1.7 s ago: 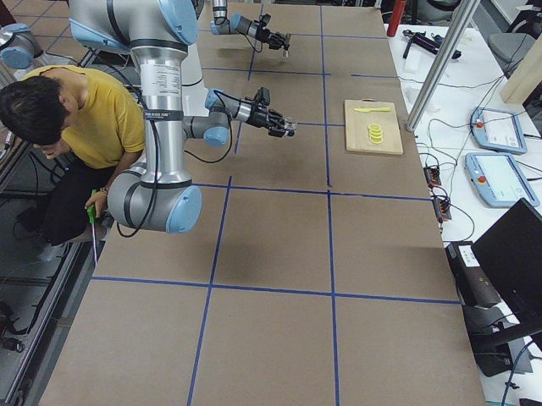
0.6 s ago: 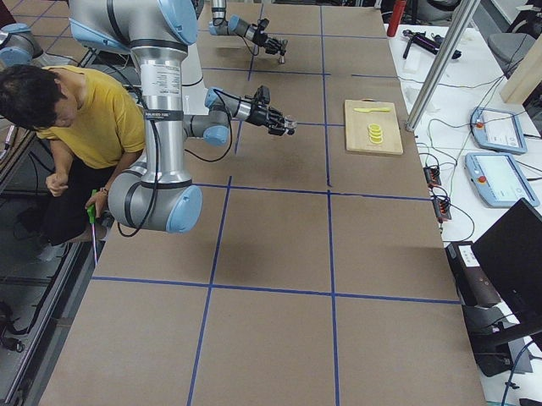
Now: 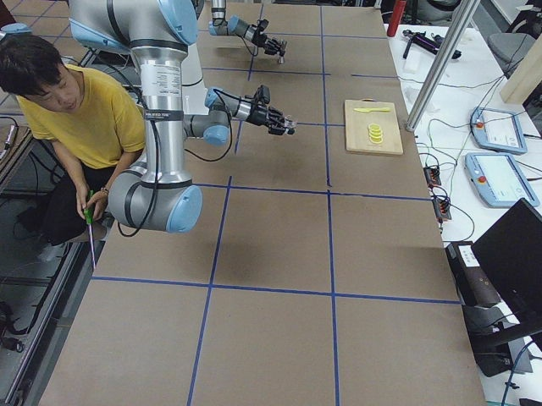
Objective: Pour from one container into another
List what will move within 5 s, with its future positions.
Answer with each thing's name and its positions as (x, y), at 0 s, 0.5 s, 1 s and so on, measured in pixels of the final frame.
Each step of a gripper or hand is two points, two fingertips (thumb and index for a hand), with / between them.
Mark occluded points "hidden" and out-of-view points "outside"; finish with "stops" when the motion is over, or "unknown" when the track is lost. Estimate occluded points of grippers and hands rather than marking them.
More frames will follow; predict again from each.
hand on the left: (86, 208)/(85, 218) (88, 207)/(86, 217) (91, 206)/(88, 216) (99, 204)/(90, 216) (95, 205)/(90, 216) (91, 205)/(89, 216) stops
hand on the right: (86, 206)/(94, 217) (89, 208)/(96, 218) (79, 191)/(79, 198) (40, 135)/(28, 135) (59, 163)/(54, 169) (80, 197)/(84, 209) (88, 206)/(94, 219) (89, 206)/(95, 216) (91, 206)/(97, 213) (91, 206)/(97, 214) outside
robot's left gripper: (284, 58)/(283, 60) (284, 56)/(280, 62) (284, 54)/(279, 62) (284, 52)/(279, 60) (281, 52)/(276, 60) (277, 51)/(271, 59) (276, 44)/(270, 52) (280, 33)/(275, 39) (293, 20)/(288, 27) (324, 17)/(320, 26) (337, 5)/(334, 14)

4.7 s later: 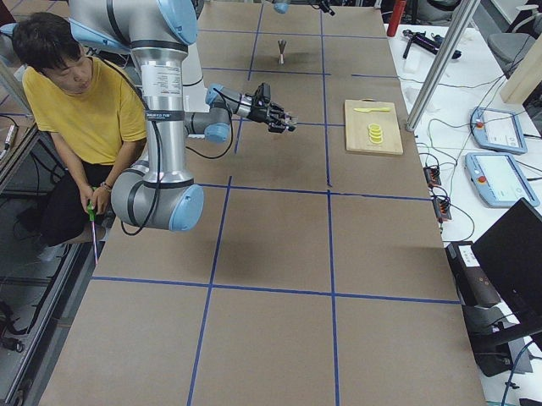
small clear glass: (290, 121) (289, 139) (288, 157) (288, 173) (287, 183) (286, 188) stops
hand on the left: (91, 201)/(88, 211) (91, 201)/(88, 211) (91, 201)/(88, 211) (91, 200)/(88, 211) (92, 200)/(88, 211) (92, 200)/(88, 211) (92, 198)/(88, 209) (92, 193)/(87, 204) (92, 189)/(87, 200) (92, 186)/(88, 196) outside
robot's left gripper: (335, 12)/(331, 21) (335, 3)/(332, 12) stops
robot's right gripper: (294, 122)/(294, 130) (293, 137)/(294, 146) (292, 159)/(292, 168) (291, 176)/(291, 186) (292, 183)/(291, 193) (290, 186)/(290, 196) (289, 189)/(288, 198) (287, 185)/(286, 200) (285, 182)/(284, 200) (277, 171)/(276, 190) (284, 168)/(284, 187)

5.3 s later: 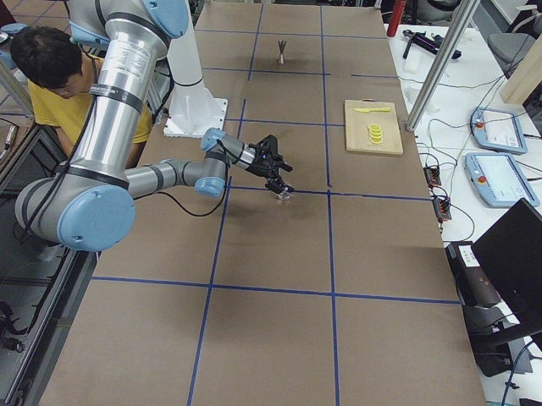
robot's left gripper: (334, 2)/(331, 10) (326, 7)/(323, 14) outside/(319, 4) outside/(309, 4) outside/(296, 4) outside/(296, 3) outside/(297, 2) outside/(291, 3) outside/(290, 2) outside/(292, 2) outside/(294, 3)
robot's right gripper: (295, 174)/(297, 193) (316, 191)/(321, 213) (316, 226)/(324, 251) (294, 245)/(301, 274) (278, 257)/(283, 286) stops

